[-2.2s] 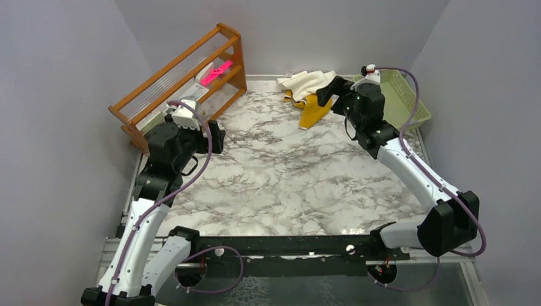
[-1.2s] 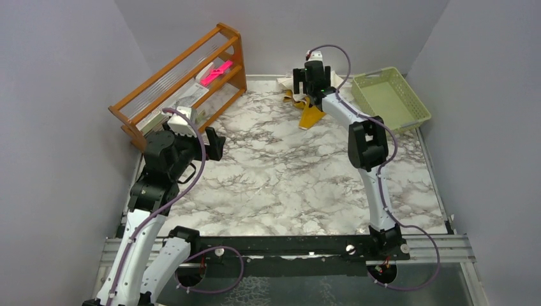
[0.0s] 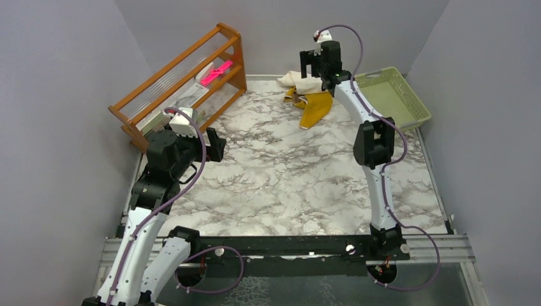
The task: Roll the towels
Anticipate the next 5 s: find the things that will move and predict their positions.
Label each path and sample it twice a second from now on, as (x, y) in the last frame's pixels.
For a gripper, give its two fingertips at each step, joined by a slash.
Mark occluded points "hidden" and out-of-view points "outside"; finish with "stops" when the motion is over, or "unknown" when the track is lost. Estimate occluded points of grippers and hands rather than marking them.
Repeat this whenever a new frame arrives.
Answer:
white towel: (307, 82) (308, 81) (304, 70) (295, 59) (292, 80) (297, 85) (302, 77) (284, 87) (258, 135) (251, 168) (251, 168)
yellow towel: (311, 107) (311, 107) (307, 98) (303, 87) (304, 101) (302, 104) (300, 105) (300, 108) (299, 111) (298, 110) (304, 107)
robot's left gripper: (199, 136)/(225, 140) (200, 137)/(226, 140) (199, 134)/(225, 138) (201, 133)/(228, 137) (201, 136)/(227, 139) (200, 140)/(226, 144) (200, 140)/(226, 144) (194, 138)/(221, 141) (178, 127)/(208, 128) (181, 136)/(210, 137) (212, 162)/(235, 159)
robot's right gripper: (302, 69)/(324, 65) (304, 96)/(310, 94) (308, 77)/(310, 76) (310, 38)/(311, 38) (297, 73)/(319, 66) (310, 82)/(328, 82) (311, 75)/(312, 75) (297, 32)/(297, 31) (286, 67)/(304, 53) (284, 109)/(294, 107) (313, 97)/(322, 98)

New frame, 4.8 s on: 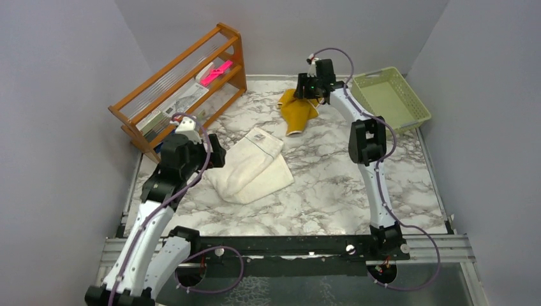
white towel: (251, 168) (251, 168) (251, 168) (251, 168) (252, 154) (243, 168) (240, 172) (254, 159) (256, 166) (258, 170) (258, 171)
yellow towel: (298, 110) (317, 102) (318, 105) (314, 102) (314, 89) (319, 87) stops
robot's left gripper: (201, 152)/(225, 151) (228, 153)/(250, 149) (249, 140)/(264, 140) (255, 139)/(255, 139) (229, 104)/(229, 104) (197, 137)/(197, 137) (187, 148)/(187, 148) (179, 143)/(179, 143) (157, 141)/(189, 134) (180, 157)/(208, 155) (191, 159)/(215, 160)
robot's right gripper: (296, 96)/(305, 96) (323, 97)/(336, 100) (313, 89)/(329, 90) (310, 110)/(315, 110) (308, 92)/(325, 93) (273, 128)/(289, 122) (277, 155)/(283, 152) (296, 126)/(297, 126) (338, 106)/(360, 106) (317, 131)/(334, 130) (288, 183)/(300, 174)

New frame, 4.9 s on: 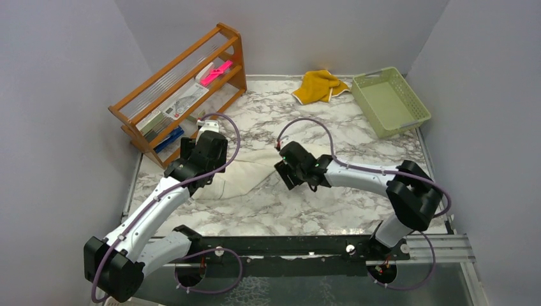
white towel: (258, 171) (258, 171) (258, 171) (258, 171) (258, 171) (258, 171) (257, 171) (276, 161) (280, 157) stops
robot's left gripper: (190, 159)/(215, 160) (191, 159)/(216, 160) (191, 158)/(215, 160) (190, 158)/(215, 160) (190, 157)/(215, 158) (191, 156)/(216, 158) (191, 156)/(216, 158) (192, 151)/(217, 153) (212, 151)/(233, 154) (220, 156)/(233, 155) (233, 156)/(234, 156)
robot's right gripper: (288, 179)/(301, 170) (291, 178)/(300, 171) (294, 171)/(295, 170) (292, 135)/(299, 131) (281, 169)/(291, 162) (282, 167)/(284, 165) (284, 160)/(285, 159) (306, 121)/(307, 121) (306, 120)/(308, 119) (303, 126)/(304, 125) (301, 126)/(303, 126)

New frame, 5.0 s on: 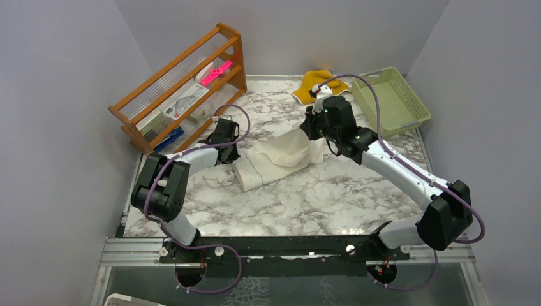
white towel: (280, 158) (273, 131) (257, 131) (242, 141) (257, 158) (243, 164) (241, 164) (241, 164) (242, 164) (250, 154) (258, 142)
robot's left gripper: (233, 156)/(235, 156) (225, 138)/(226, 138) (168, 101)/(169, 101) (155, 117)/(156, 117) (184, 119)/(184, 119) (187, 120)/(187, 119) (186, 120)/(187, 120) (186, 121)/(186, 121) (185, 122)/(186, 122) (182, 123)/(182, 123) (172, 120)/(172, 120)
robot's right gripper: (302, 126)/(303, 126) (305, 122)/(307, 122) (334, 99)/(335, 99) (334, 108)/(335, 108) (314, 124)/(315, 124) (300, 120)/(316, 116) (273, 171)/(283, 161) (264, 163)/(272, 155) (273, 156)/(276, 154) (288, 135)/(289, 134) (320, 119)/(321, 119)

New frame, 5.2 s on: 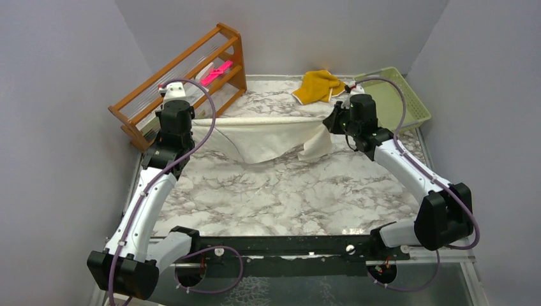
white towel: (262, 137) (261, 136) (256, 148) (262, 138) (265, 135) (278, 171) (281, 167) (284, 162) (285, 162) (286, 165) (286, 173)
robot's left gripper: (170, 121)/(170, 121) (168, 120)/(168, 120) (162, 122)/(162, 122) (166, 114)/(166, 114) (161, 122)/(161, 122) (182, 128)/(182, 128) (200, 139)/(200, 139) (205, 132)/(205, 132) (203, 122)/(203, 122) (203, 144)/(203, 144) (202, 155)/(203, 155)
robot's right gripper: (327, 121)/(328, 121) (330, 119)/(331, 119) (332, 117)/(333, 118) (341, 101)/(342, 101) (379, 97)/(380, 97) (364, 113)/(366, 114) (347, 125)/(348, 125) (348, 119)/(349, 120) (350, 125)/(351, 126) (362, 129)/(363, 129) (364, 147)/(365, 147)

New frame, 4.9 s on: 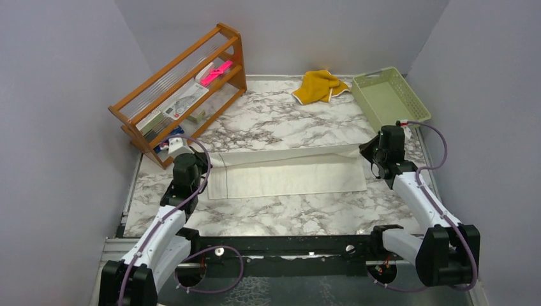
robot's left gripper: (203, 154)/(203, 153) (204, 167)/(204, 166) (187, 163)/(208, 151) (206, 176)/(220, 168) (229, 166)/(230, 166) (229, 174)/(229, 174) (226, 171)/(226, 171) (214, 154)/(221, 151) (200, 165)/(212, 158) (211, 173)/(218, 169) (221, 173)/(222, 173)
robot's right gripper: (363, 147)/(364, 147) (365, 152)/(366, 153) (366, 147)/(382, 164) (351, 150)/(362, 158) (341, 163)/(346, 166) (345, 169)/(351, 175) (361, 172)/(368, 180) (347, 155)/(355, 162) (322, 165)/(331, 169) (333, 159)/(341, 165) (333, 159)/(341, 165)

